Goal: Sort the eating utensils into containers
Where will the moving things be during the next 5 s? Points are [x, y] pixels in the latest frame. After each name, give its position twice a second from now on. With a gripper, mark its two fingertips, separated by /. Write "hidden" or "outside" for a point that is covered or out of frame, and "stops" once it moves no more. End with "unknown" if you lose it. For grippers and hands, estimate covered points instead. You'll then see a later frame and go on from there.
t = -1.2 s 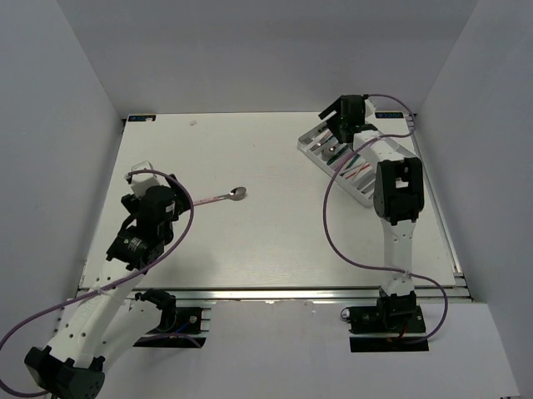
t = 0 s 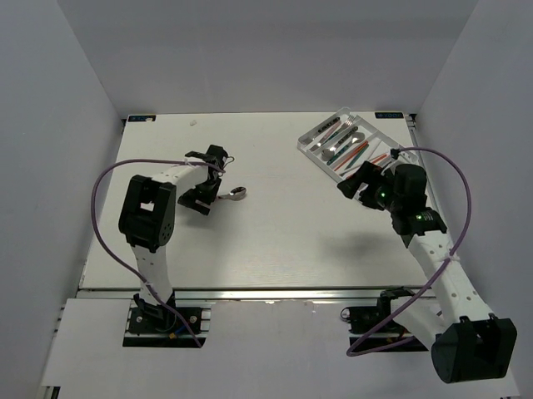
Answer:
metal spoon with pink handle: [217, 198] [215, 207] [231, 217] [253, 216] [275, 214] [276, 213] [314, 182] [344, 151] [343, 135] [341, 142] [341, 147]
robot's left gripper: [203, 214]/[211, 194] [210, 207]/[211, 206] [225, 210]/[226, 208] [266, 207]/[267, 207] [278, 208]/[279, 208] [279, 207]/[280, 207] [230, 172]/[256, 171] [187, 197]/[217, 196] stops
robot's right gripper: [340, 184]/[359, 192] [349, 186]/[371, 194] [326, 196]/[342, 200] [291, 183]/[307, 188] [274, 188]/[290, 192] [276, 185]/[276, 185] [333, 149]/[333, 149] [362, 128]/[362, 128] [363, 115]/[363, 115] [358, 123]/[359, 123] [357, 119]/[368, 133]

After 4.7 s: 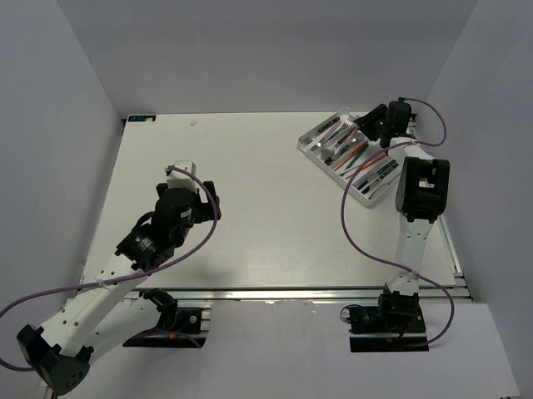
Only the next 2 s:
robot's left gripper: [188, 198]/[217, 198] [180, 198]/[210, 196] [147, 194]/[178, 181] [126, 203]/[155, 186] [132, 210]/[161, 194]
robot's right gripper: [356, 121]/[360, 127] [360, 112]/[372, 126] [339, 137]/[365, 140] [361, 188]/[390, 189] [360, 201]/[388, 201]

